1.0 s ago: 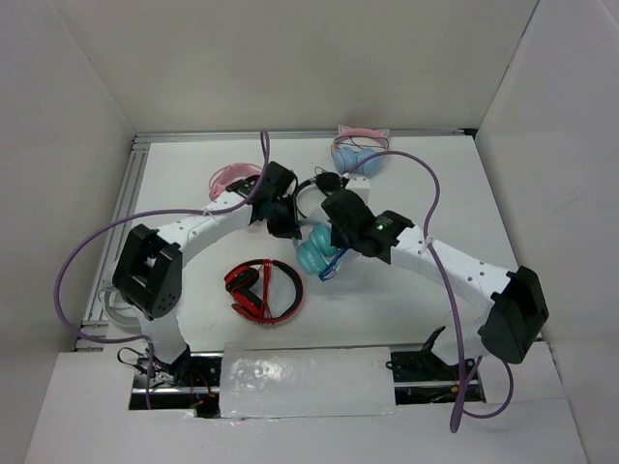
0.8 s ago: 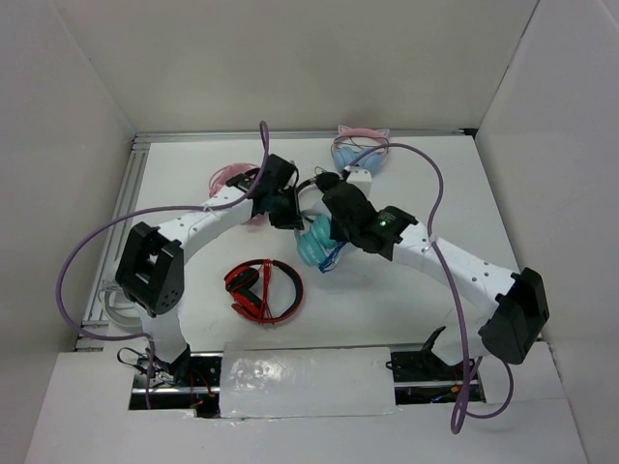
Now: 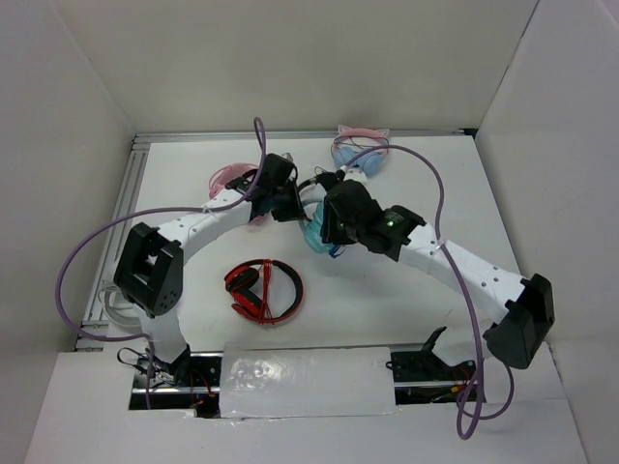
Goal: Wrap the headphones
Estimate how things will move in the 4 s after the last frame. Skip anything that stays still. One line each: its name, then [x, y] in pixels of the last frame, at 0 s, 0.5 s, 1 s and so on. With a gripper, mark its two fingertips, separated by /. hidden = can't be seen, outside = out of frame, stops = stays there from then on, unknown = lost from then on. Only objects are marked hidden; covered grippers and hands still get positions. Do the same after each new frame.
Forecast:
teal cat-ear headphones: [324, 226] [298, 166] [275, 146] [290, 144] [299, 150] stops
robot's left gripper: [301, 216]/[305, 215] [270, 166]/[274, 164] [242, 151]/[244, 148] [270, 144]/[272, 142] [273, 149]/[280, 145] [268, 141]/[289, 130] [249, 135]/[276, 131] [219, 256]/[246, 250] [220, 255]/[247, 250]
robot's right gripper: [321, 232]/[334, 232] [320, 218]/[353, 215] [332, 211]/[365, 210] [340, 209]/[371, 213] [340, 212]/[370, 217] [338, 212]/[368, 216] [364, 218]/[393, 229] [387, 234]/[411, 253] [399, 226]/[422, 247]

